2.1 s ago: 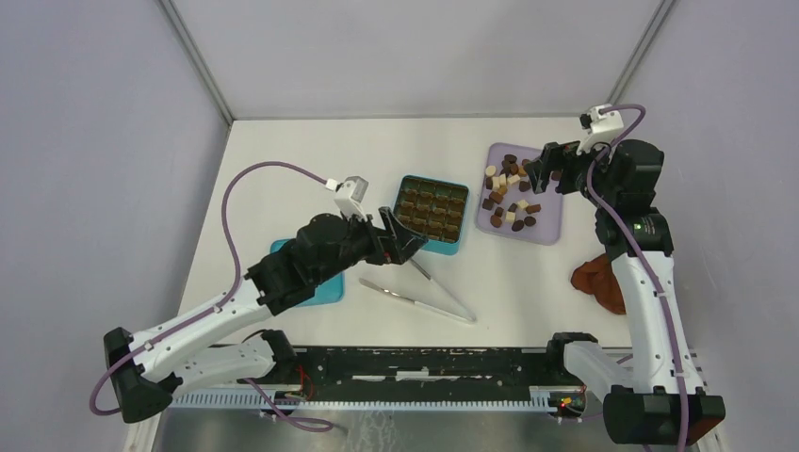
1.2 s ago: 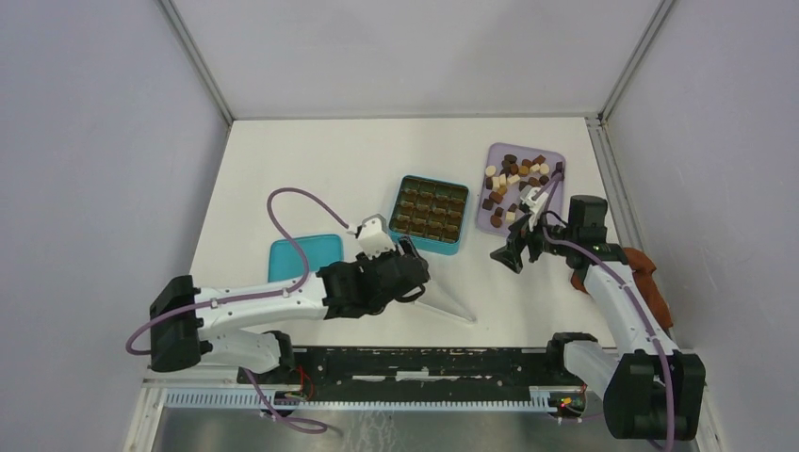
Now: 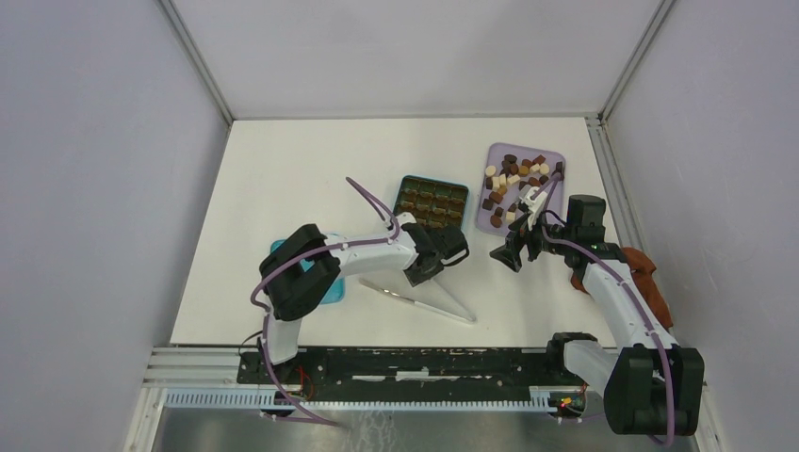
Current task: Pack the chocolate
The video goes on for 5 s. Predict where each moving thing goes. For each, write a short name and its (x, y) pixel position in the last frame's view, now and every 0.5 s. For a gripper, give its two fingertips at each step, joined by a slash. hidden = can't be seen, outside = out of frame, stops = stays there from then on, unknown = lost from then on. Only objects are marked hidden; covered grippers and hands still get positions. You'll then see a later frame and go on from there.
metal tongs with white handle: (422, 292) (418, 294) (417, 296) (426, 264) (438, 218) (449, 211) (462, 206) (468, 204) (463, 207) (461, 208) (432, 206)
robot's left gripper: (417, 277)/(429, 270) (422, 274)/(425, 273) (418, 275)/(418, 275) (419, 245)/(419, 245) (454, 228)/(454, 228) (456, 224)/(456, 224) (473, 225)/(473, 225) (458, 203)/(461, 229) (466, 202)/(474, 233) (478, 216)/(478, 216) (452, 210)/(452, 210)
robot's right gripper: (491, 252)/(508, 227) (491, 252)/(508, 227) (491, 252)/(508, 227) (484, 257)/(494, 227) (452, 230)/(455, 204) (454, 221)/(448, 199) (444, 218)/(442, 213) (446, 211)/(446, 211) (445, 216)/(445, 216) (444, 216)/(444, 216) (454, 217)/(457, 198)

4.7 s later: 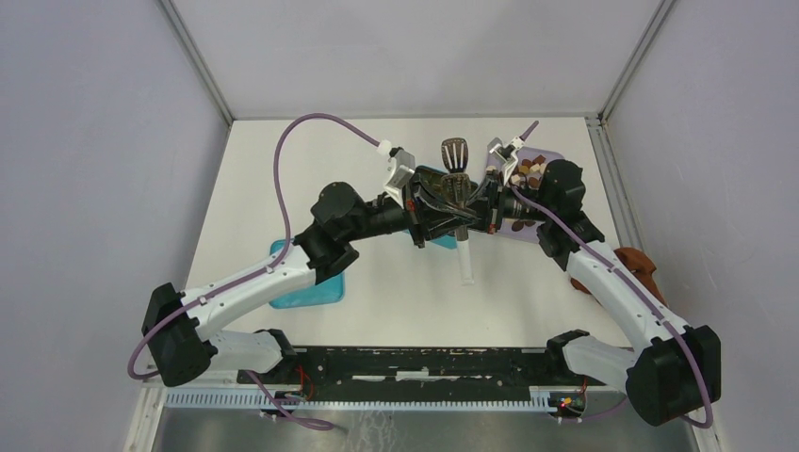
metal tongs with white handle: (461, 210) (417, 204) (413, 194) (428, 194) (436, 194) (436, 194) (437, 194) (436, 193) (436, 192) (437, 190) (445, 185)
robot's left gripper: (478, 216)/(478, 216) (435, 206)/(435, 206) (424, 194)/(424, 194) (432, 186)/(432, 186) (437, 185)/(437, 185) (441, 181)/(441, 181) (442, 177)/(442, 177) (440, 174)/(440, 174) (439, 172)/(439, 172) (440, 171)/(440, 173) (436, 166)/(436, 176)
robot's right gripper: (444, 217)/(444, 217) (459, 217)/(462, 194) (446, 242)/(443, 215) (436, 246)/(434, 221) (430, 232)/(427, 208) (425, 230)/(425, 206) (424, 231)/(423, 207) (424, 229)/(423, 206) (424, 228)/(423, 207) (424, 228)/(423, 215) (426, 228)/(425, 215)

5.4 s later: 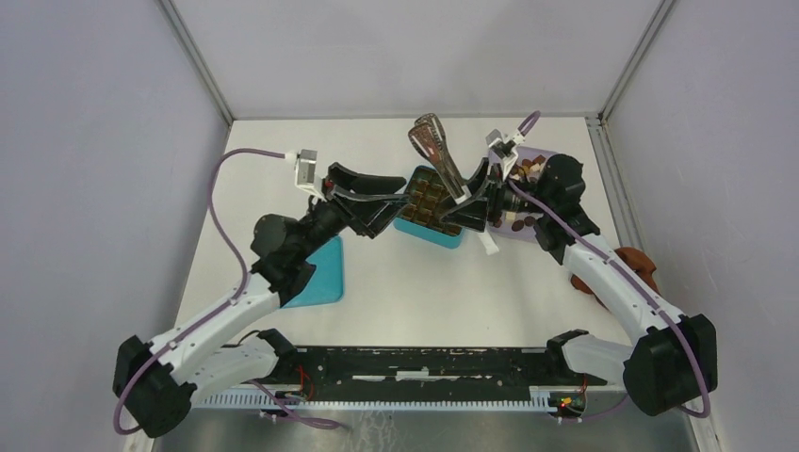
metal tongs with white handle: (452, 181) (500, 182) (543, 210) (573, 224) (582, 227) (583, 225) (576, 223) (566, 225) (561, 225) (565, 223) (571, 222)
robot's left gripper: (404, 178)/(410, 194) (364, 193)/(391, 207) (353, 225)/(382, 239) (341, 223)/(371, 236) stops
robot's right gripper: (440, 216)/(441, 203) (491, 204)/(503, 191) (547, 237)/(558, 227) (583, 247)/(592, 238) (594, 251)/(601, 244) (593, 247)/(599, 239) (587, 246)/(593, 237) (582, 248)/(587, 238) (577, 247)/(583, 236) (577, 246)/(583, 237) (583, 245)/(589, 237)

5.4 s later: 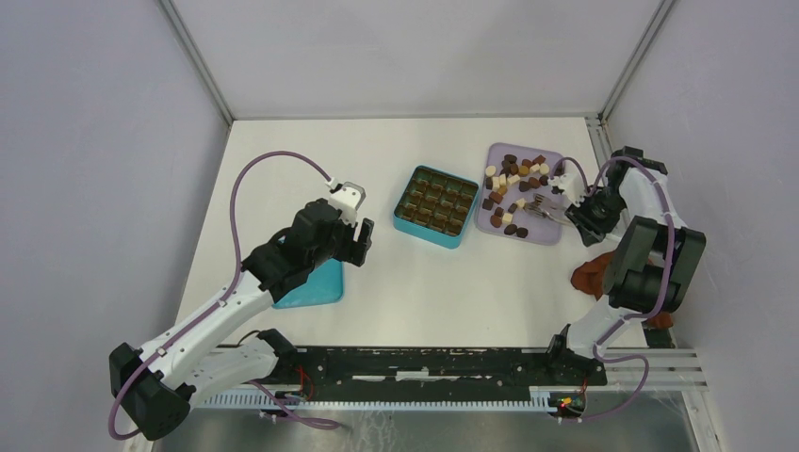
metal tongs with white handle: (574, 221) (548, 208) (509, 188) (484, 177) (477, 180) (475, 180) (474, 179) (483, 181) (540, 200) (555, 208) (560, 213)
brown rectangular chocolate: (531, 206) (501, 193) (458, 173) (435, 163) (429, 168) (428, 171) (426, 174) (424, 176) (424, 176) hidden hidden
robot's left gripper: (342, 229)/(370, 241) (342, 229)/(370, 242) (342, 229)/(370, 242) (341, 229)/(369, 241) (341, 229)/(369, 242) (341, 229)/(369, 242) (341, 229)/(369, 242) (344, 225)/(374, 239) (476, 191)/(502, 189) (511, 189)/(539, 168) (519, 167)/(542, 142)
robot's right gripper: (586, 243)/(592, 234) (579, 230)/(585, 220) (515, 201)/(519, 189) (487, 193)/(491, 183) (481, 199)/(485, 188) (480, 199)/(484, 188) (480, 199)/(484, 187) (483, 197)/(487, 187) (541, 228)/(547, 219) (548, 229)/(556, 220) (558, 229)/(565, 221)

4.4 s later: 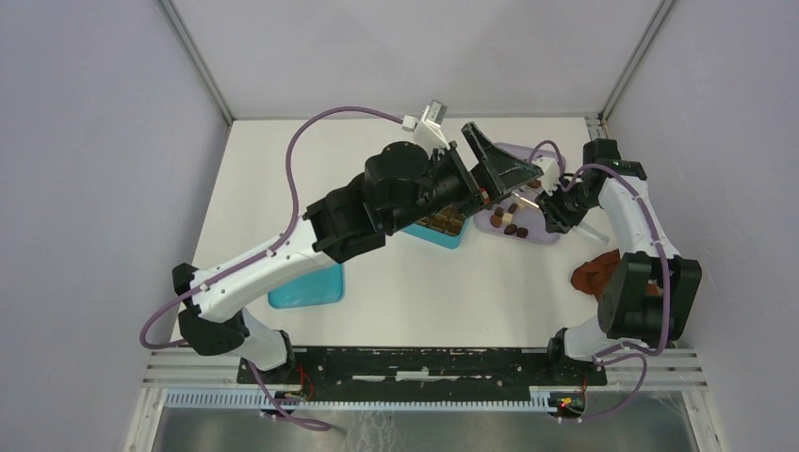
metal tongs with white handle: (554, 207) (559, 212) (563, 214) (567, 211) (574, 211) (579, 214) (577, 217) (571, 210) (565, 205) (563, 204) (557, 201)
robot's left gripper: (512, 189)/(540, 170) (507, 173)/(531, 149) (486, 158)/(510, 131) (472, 117)/(493, 83) (469, 119)/(493, 91) (364, 195)/(396, 199) (335, 207)/(369, 219) (325, 205)/(360, 218) stops
robot's right gripper: (548, 229)/(554, 220) (556, 230)/(563, 221) (562, 231)/(569, 223) (565, 230)/(572, 222) (574, 230)/(581, 222) (580, 234)/(588, 227) (578, 237)/(585, 231) (572, 232)/(580, 225) (564, 224)/(572, 218) stops

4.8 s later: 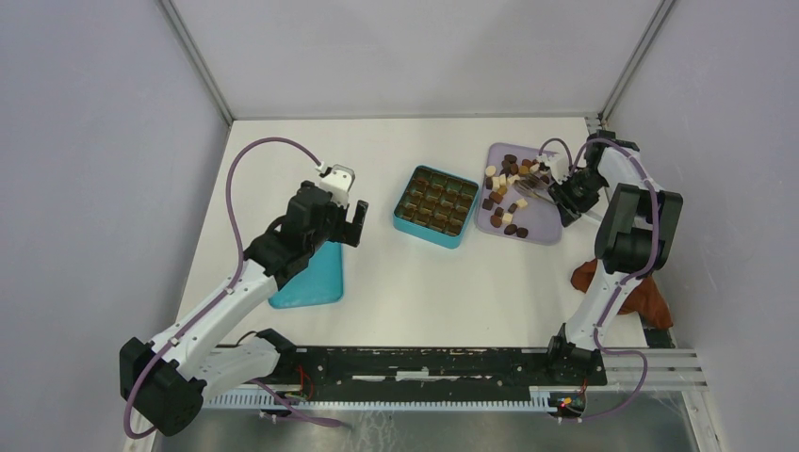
metal tongs with white handle: (562, 204) (548, 196) (534, 189) (517, 183) (484, 182) (485, 189) (486, 192) (487, 191) (502, 189) (536, 193) (563, 214)
dark square chocolate: (522, 186) (505, 178) (489, 170) (470, 164) (438, 166) (440, 173) (441, 177) stops
robot's right gripper: (565, 224)/(573, 217) (570, 224)/(577, 218) (567, 221)/(574, 215) (508, 204)/(513, 195) (486, 201)/(490, 193) (489, 207)/(493, 198) (491, 209)/(495, 200) (490, 209)/(495, 199) (489, 208)/(493, 199) (542, 214)/(549, 207) (573, 242)/(581, 237)

